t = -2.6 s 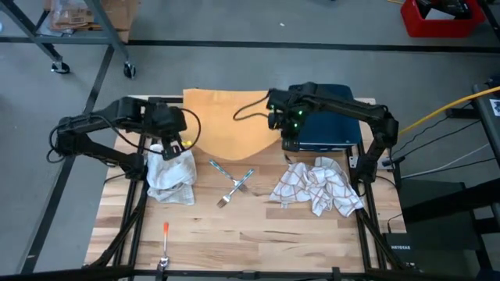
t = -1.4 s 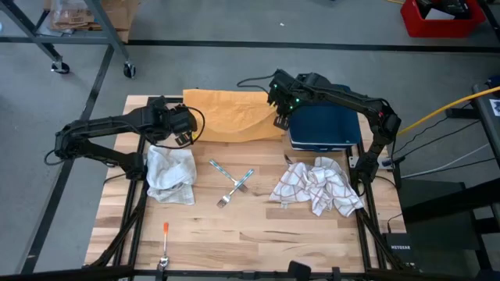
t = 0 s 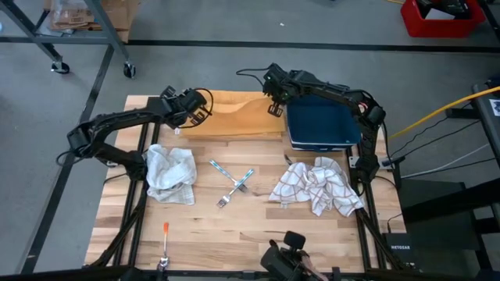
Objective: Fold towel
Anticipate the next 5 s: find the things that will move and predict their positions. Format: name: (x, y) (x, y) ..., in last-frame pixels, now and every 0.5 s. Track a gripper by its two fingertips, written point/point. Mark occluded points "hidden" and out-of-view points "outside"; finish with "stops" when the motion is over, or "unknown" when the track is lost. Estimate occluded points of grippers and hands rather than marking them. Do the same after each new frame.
orange towel: (232, 115) (232, 115) (232, 115) (232, 116) (233, 118) (233, 121) (233, 126) stops
robot's left gripper: (185, 99)/(186, 100) (182, 96)/(186, 99) (184, 98)/(190, 101) (196, 120)/(200, 123) (188, 136)/(190, 139) (188, 152)/(190, 154) (199, 152)/(201, 155) (197, 131)/(198, 134) (198, 127)/(198, 130) (195, 129)/(196, 132) (194, 116)/(194, 116)
robot's right gripper: (276, 98)/(276, 98) (277, 94)/(278, 92) (278, 97)/(281, 89) (276, 113)/(278, 104) (270, 127)/(271, 119) (276, 146)/(276, 138) (279, 146)/(277, 138) (279, 146)/(277, 138) (278, 146)/(276, 138) stops

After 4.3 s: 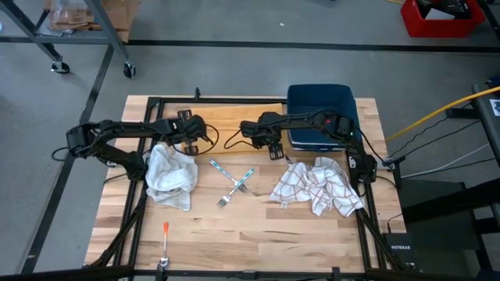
orange towel: (233, 129) (233, 129) (233, 129) (233, 130) (233, 130) (233, 130) (233, 130) (233, 129) (233, 133) (235, 141) (234, 150)
fork with blue handle: (236, 188) (236, 188) (236, 188) (236, 188) (236, 188) (236, 188) (236, 188) (236, 188) (236, 188) (229, 195) (214, 210)
fork with blue handle: (229, 176) (229, 176) (229, 176) (229, 176) (229, 176) (229, 176) (229, 176) (229, 176) (229, 176) (228, 176) (218, 181)
robot's left gripper: (195, 129)/(196, 132) (194, 123)/(194, 124) (201, 116)/(201, 116) (202, 136)/(202, 136) (205, 122)/(205, 122) (194, 109)/(194, 109) (208, 117)/(208, 118) (216, 134)/(216, 134) (203, 141)/(203, 141) (202, 138)/(202, 138) (211, 130)/(212, 130)
robot's right gripper: (277, 147)/(275, 138) (276, 147)/(274, 138) (276, 149)/(274, 140) (276, 149)/(274, 140) (275, 149)/(274, 140) (275, 149)/(273, 140) (274, 148)/(273, 140) (277, 144)/(276, 135) (272, 158)/(272, 150) (268, 177)/(267, 168) (246, 197)/(243, 188)

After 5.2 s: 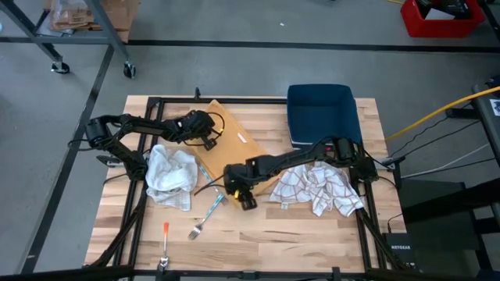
fork with blue handle: (206, 216) (206, 216) (206, 216) (206, 216) (196, 219) stops
fork with blue handle: (212, 183) (212, 183) (212, 183) (212, 183) (201, 177) (197, 173) stops
robot's left gripper: (212, 129)/(212, 130) (215, 131)/(215, 131) (205, 145)/(205, 145) (205, 144)/(205, 144) (216, 134)/(216, 134) (224, 128)/(224, 128) (219, 150)/(219, 150) (208, 173)/(208, 174) (206, 186)/(204, 195) (208, 198)/(204, 207) (210, 200)/(206, 208)
robot's right gripper: (236, 200)/(234, 191) (238, 181)/(235, 172) (249, 157)/(248, 148) (260, 161)/(259, 152) (258, 179)/(258, 171) (255, 175)/(255, 166) (257, 180)/(257, 170) (258, 195)/(258, 185) (257, 202)/(255, 192) (262, 209)/(259, 200) (259, 210)/(255, 200)

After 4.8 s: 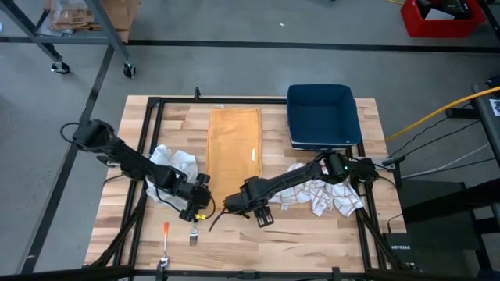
orange towel: (234, 159) (233, 160) (235, 164) (235, 179) (234, 187) (233, 185) (232, 185) (231, 185) (231, 185) (231, 188) (230, 190)
robot's left gripper: (210, 199)/(206, 208) (210, 200)/(207, 208) (209, 205)/(209, 205) (206, 226)/(206, 226) (205, 241)/(205, 241) (204, 214)/(204, 214) (205, 195)/(205, 195) (201, 174)/(203, 180) (200, 205)/(201, 212) (201, 217)/(200, 224) (202, 215)/(202, 222)
robot's right gripper: (262, 209)/(258, 200) (259, 211)/(256, 202) (259, 209)/(259, 208) (262, 231)/(262, 230) (261, 235)/(261, 234) (255, 208)/(255, 207) (257, 194)/(257, 192) (257, 183)/(257, 175) (263, 213)/(263, 204) (254, 226)/(252, 217) (256, 226)/(255, 217)

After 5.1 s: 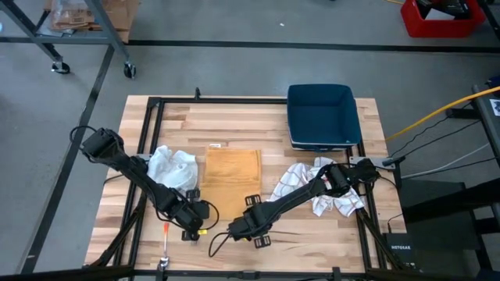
orange towel: (230, 190) (232, 193) (234, 196) (235, 199) (235, 199) (235, 200) (233, 204) (230, 213) (229, 209) (228, 198) (227, 187)
robot's left gripper: (203, 215)/(202, 222) (203, 222)/(203, 222) (200, 233)/(200, 233) (201, 232)/(201, 237) (208, 229)/(206, 238) (207, 229)/(207, 234) (204, 236)/(204, 236) (201, 252)/(201, 252) (202, 231)/(202, 231) (201, 203)/(201, 203) (203, 188)/(203, 188)
robot's right gripper: (257, 226)/(255, 217) (260, 225)/(260, 224) (264, 238)/(264, 238) (261, 243)/(260, 237) (260, 244)/(259, 235) (261, 241)/(260, 237) (259, 243)/(259, 242) (261, 248)/(261, 248) (259, 226)/(259, 226) (252, 198)/(252, 198) (250, 183)/(250, 182)

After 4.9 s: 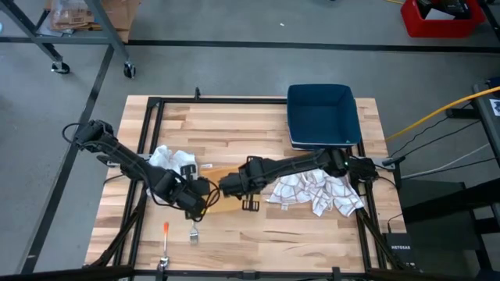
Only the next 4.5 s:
orange towel: (227, 190) (227, 179) stops
robot's left gripper: (203, 191)/(203, 191) (202, 168)/(203, 170) (200, 162)/(203, 168) (205, 182)/(205, 186) (207, 166)/(208, 174) (205, 164)/(205, 171) (201, 168)/(201, 174) stops
robot's right gripper: (251, 185)/(251, 185) (248, 171)/(249, 166) (248, 171)/(249, 164) (247, 180)/(247, 172) (252, 180)/(253, 173) (255, 179)/(256, 173) (262, 185)/(263, 179) (262, 192)/(263, 186) (263, 180)/(264, 177) (262, 179)/(263, 177)

